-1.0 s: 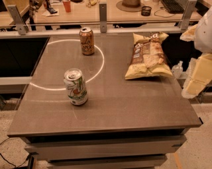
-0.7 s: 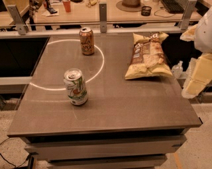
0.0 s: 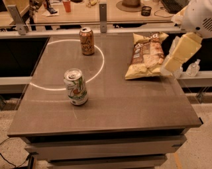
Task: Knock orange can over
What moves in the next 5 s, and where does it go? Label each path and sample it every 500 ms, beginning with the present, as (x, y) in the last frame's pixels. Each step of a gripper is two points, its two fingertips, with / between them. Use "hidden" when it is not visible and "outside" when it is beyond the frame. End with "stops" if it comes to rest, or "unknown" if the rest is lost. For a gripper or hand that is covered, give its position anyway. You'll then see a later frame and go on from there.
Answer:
robot gripper: (164, 71)/(173, 19) (144, 55)/(162, 10) (125, 48)/(145, 7) (112, 47)/(130, 9) (103, 49)/(119, 16) (101, 49)/(116, 19) (99, 50)/(113, 22) (96, 51)/(111, 25) (92, 51)/(109, 27) (89, 52)/(106, 29) (86, 50)/(102, 30)

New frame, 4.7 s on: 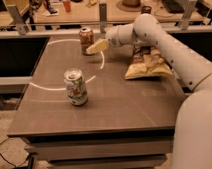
orange soda can: (87, 41) (87, 41) (88, 39) (89, 35) (92, 29) (96, 27) (100, 24) (100, 27) (101, 28) (104, 32) (104, 44)
robot gripper: (88, 52)/(105, 30) (85, 49)/(100, 30) (84, 44)/(96, 30) (86, 38)/(94, 27) (89, 34)/(95, 22) (96, 33)/(96, 19) (102, 32)/(98, 17) (104, 35)/(95, 19) (105, 36)/(94, 20) (110, 39)/(97, 25) (110, 50)/(95, 37)

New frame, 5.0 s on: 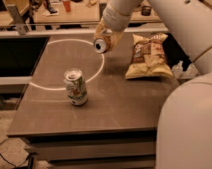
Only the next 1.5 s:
orange soda can: (104, 44) (103, 51) (103, 58) (102, 62)
robot gripper: (110, 50)/(95, 37) (110, 56)/(94, 45) (110, 63)/(93, 53) (110, 67)/(92, 59)

